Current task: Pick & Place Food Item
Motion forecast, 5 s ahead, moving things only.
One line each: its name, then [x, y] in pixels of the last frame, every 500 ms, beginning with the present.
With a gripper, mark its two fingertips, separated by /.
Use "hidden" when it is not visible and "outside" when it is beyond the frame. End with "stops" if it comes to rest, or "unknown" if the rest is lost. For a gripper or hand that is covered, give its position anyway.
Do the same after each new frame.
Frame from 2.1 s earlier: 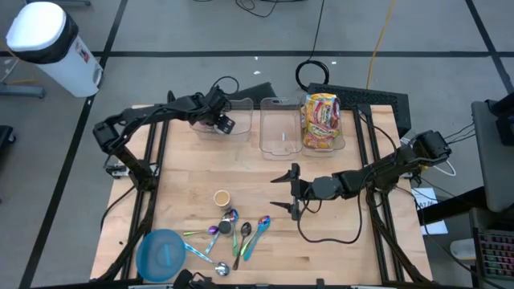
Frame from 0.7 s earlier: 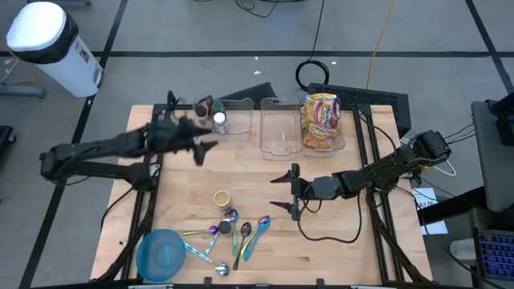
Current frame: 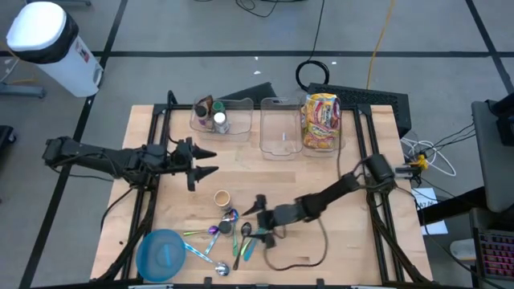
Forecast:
black-capped spice jar: [225, 227] [225, 227] [225, 227] [226, 228] [235, 228] [257, 207] [261, 197] [261, 196] [261, 196] [259, 193] [253, 166]
robot's left gripper: [217, 155]/[219, 167] [218, 155]/[219, 168] [218, 155]/[219, 168] [219, 156]/[221, 169] [219, 156]/[221, 168] [224, 158]/[227, 169] [252, 177]/[253, 191] [265, 186]/[266, 201] [264, 185]/[265, 199] [264, 184]/[265, 196] [254, 157]/[257, 169]
robot's right gripper: [245, 235]/[242, 215] [231, 239]/[228, 220] [229, 237]/[227, 222] [228, 233]/[227, 226] [242, 231]/[240, 224] [260, 210]/[259, 203] [262, 201]/[262, 194] [263, 201]/[263, 194] [263, 201]/[263, 194] [263, 201]/[263, 194] [270, 203]/[269, 190]

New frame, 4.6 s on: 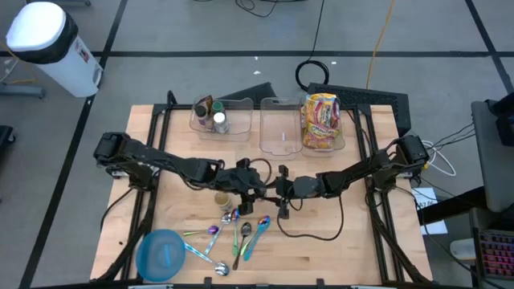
black-capped spice jar: [259, 193] [251, 159] [245, 141] [239, 127] [234, 112] stops
robot's left gripper: [263, 180]/[265, 192] [249, 151]/[253, 164] [226, 94]/[236, 99] [227, 95]/[236, 99] [230, 101]/[239, 104] [228, 103]/[237, 106] [227, 103]/[238, 107] [227, 95]/[238, 100] [233, 116]/[238, 128] [226, 167]/[225, 183] [238, 190]/[237, 205]
robot's right gripper: [262, 200]/[262, 192] [272, 200]/[271, 186] [275, 198]/[275, 184] [275, 194]/[275, 181] stops

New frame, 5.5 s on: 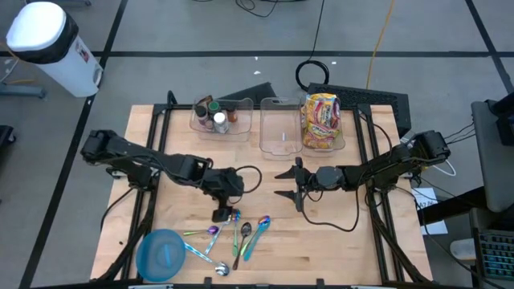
tan-lidded jar: [222, 201] [222, 201] [222, 201] [224, 199] [225, 198] [230, 186] [242, 137] [235, 111] [236, 117] [238, 121] [238, 121]
robot's left gripper: [241, 195]/[239, 213] [225, 185]/[224, 202] [224, 183]/[224, 202] [224, 188]/[222, 208] [225, 189]/[223, 207] [227, 177]/[229, 192] [232, 119]/[239, 132] [227, 98]/[236, 107] [231, 109]/[240, 117] [233, 114]/[241, 122] [232, 105]/[240, 115]

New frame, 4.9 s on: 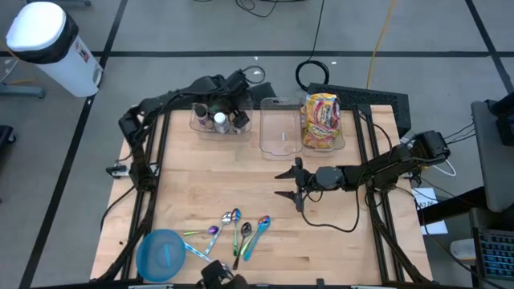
robot's left gripper: [232, 108]/[241, 120] [219, 93]/[227, 103] [200, 101]/[206, 113] [203, 114]/[208, 128] [194, 125]/[199, 136] [189, 135]/[190, 149] [189, 139]/[191, 153] [191, 147]/[191, 160] [195, 151]/[195, 164] stops
robot's right gripper: [274, 191]/[275, 178] [274, 192]/[275, 178] [274, 192]/[275, 178] [274, 192]/[275, 178] [274, 192]/[275, 178] [274, 192]/[275, 178] [274, 192]/[275, 178] [274, 192]/[275, 178] [274, 191]/[275, 178] [274, 192]/[275, 179] [269, 218]/[267, 204]

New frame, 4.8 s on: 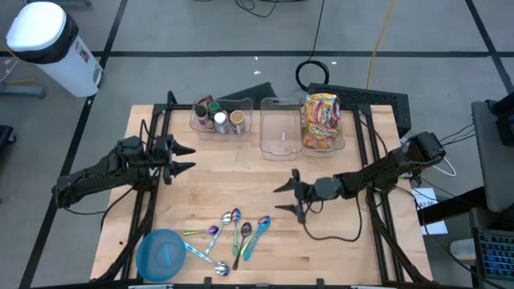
iridescent metal spoon: [255, 233] [255, 233] [255, 232] [260, 221] [265, 212] [265, 212] [264, 212] [263, 212] [262, 212] [264, 210] [264, 203]
blue plastic spoon: [256, 238] [256, 238] [255, 236] [261, 226] [266, 218] [265, 218] [265, 218] [264, 219] [262, 218] [265, 216] [268, 215]
robot's right gripper: [275, 206]/[274, 192] [259, 229]/[256, 216] [258, 229]/[255, 216] [262, 216]/[263, 203] [270, 211]/[270, 198] [270, 214]/[270, 201] [271, 220]/[267, 208] [262, 217]/[259, 204] [264, 215]/[261, 204] [267, 210]/[266, 205] [273, 202]/[273, 202]

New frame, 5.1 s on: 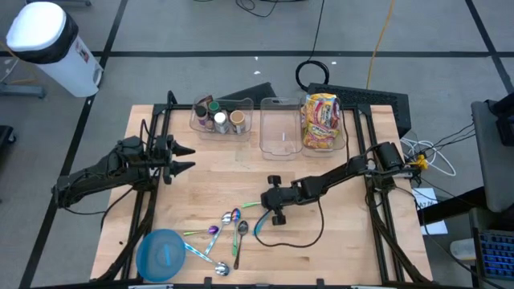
iridescent metal spoon: [264, 201] [265, 201] [266, 201] [268, 187] [272, 163] [277, 138] [282, 126] [284, 128] [274, 135] [270, 139] [270, 139]
robot's right gripper: [274, 202]/[273, 202] [272, 203]/[272, 200] [272, 203]/[271, 200] [269, 200]/[269, 200] [265, 182]/[265, 181] [276, 134]/[276, 133] [281, 126]/[281, 126] [283, 126]/[283, 126] [281, 127]/[284, 125] [270, 143]/[274, 134] [275, 220]/[271, 208]

